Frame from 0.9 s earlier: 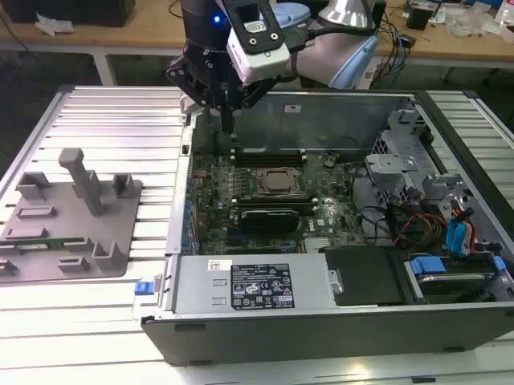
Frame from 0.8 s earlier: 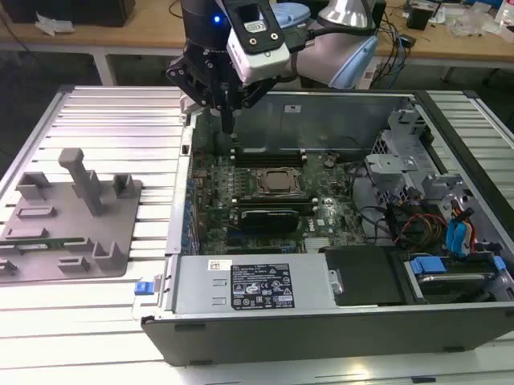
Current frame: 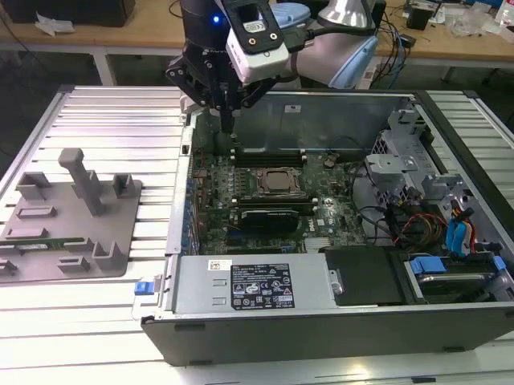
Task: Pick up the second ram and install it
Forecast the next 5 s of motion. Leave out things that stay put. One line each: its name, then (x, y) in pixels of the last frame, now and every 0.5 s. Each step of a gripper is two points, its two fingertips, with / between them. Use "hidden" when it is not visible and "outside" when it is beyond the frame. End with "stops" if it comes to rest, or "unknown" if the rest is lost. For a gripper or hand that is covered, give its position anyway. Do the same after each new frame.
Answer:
gripper: (227, 139)/(227, 139) (222, 139)/(222, 139) (218, 140)/(218, 140) (208, 140)/(208, 140) (196, 140)/(196, 140) (185, 140)/(185, 140) (176, 140)/(176, 140) (167, 140)/(167, 140) (154, 141)/(154, 141) (138, 141)/(138, 141) (126, 142)/(126, 142)

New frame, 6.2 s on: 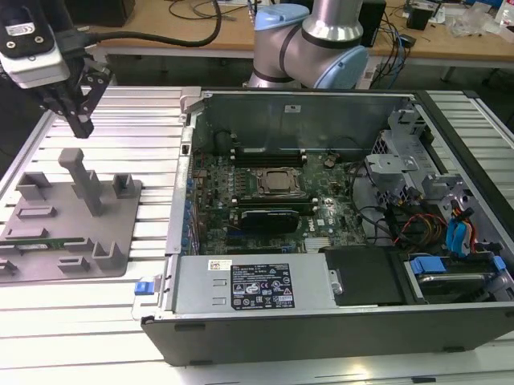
gripper: (89, 145)/(89, 145) (71, 149)/(71, 149) (52, 151)/(52, 151) (39, 153)/(39, 153) (29, 156)/(29, 156) (23, 168)/(23, 168) (23, 177)/(23, 177) (23, 183)/(23, 183) (24, 190)/(24, 190) stops

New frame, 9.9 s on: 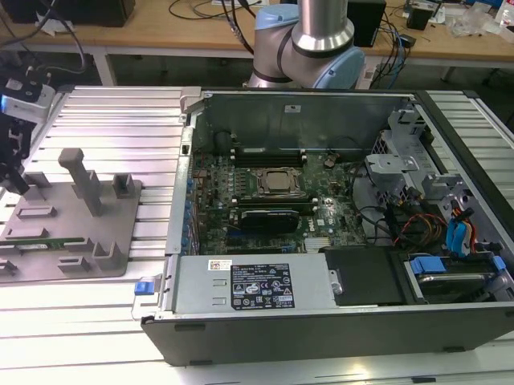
gripper: (22, 200)/(22, 200) (23, 202)/(23, 202) (24, 205)/(24, 205) (24, 207)/(24, 207) (24, 211)/(24, 211) (26, 217)/(26, 217) (28, 221)/(28, 221) (31, 228)/(31, 228) (29, 231)/(29, 231) (26, 240)/(26, 240) (27, 242)/(27, 242)

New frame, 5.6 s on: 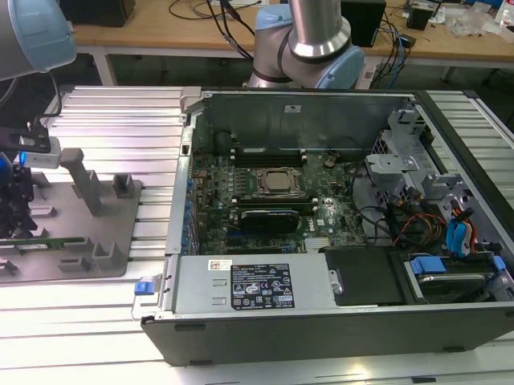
gripper: (28, 241)/(27, 244) (30, 238)/(25, 248) (30, 239)/(26, 249) (32, 243)/(29, 253) (34, 246)/(31, 256) (35, 247)/(32, 257) (34, 248)/(33, 254) stops

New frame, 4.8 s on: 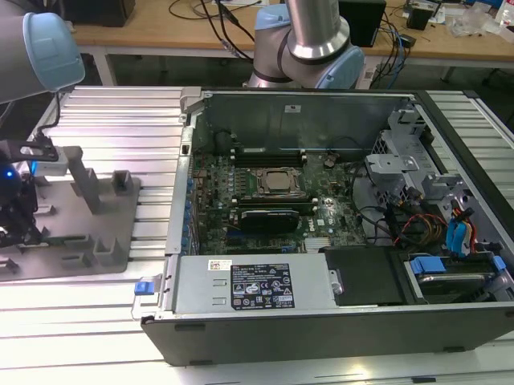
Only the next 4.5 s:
green RAM stick: (43, 242) (43, 242) (43, 241) (43, 241) (42, 240) (41, 238) (41, 238) (38, 234) (36, 231) (33, 228)
gripper: (33, 250)/(33, 250) (34, 250)/(34, 250) (34, 250)/(34, 250) (34, 250)/(34, 250) (31, 247)/(31, 247) (30, 246)/(30, 246) (30, 246)/(30, 246) (27, 243)/(27, 243) (24, 239)/(24, 239) (23, 237)/(23, 237)

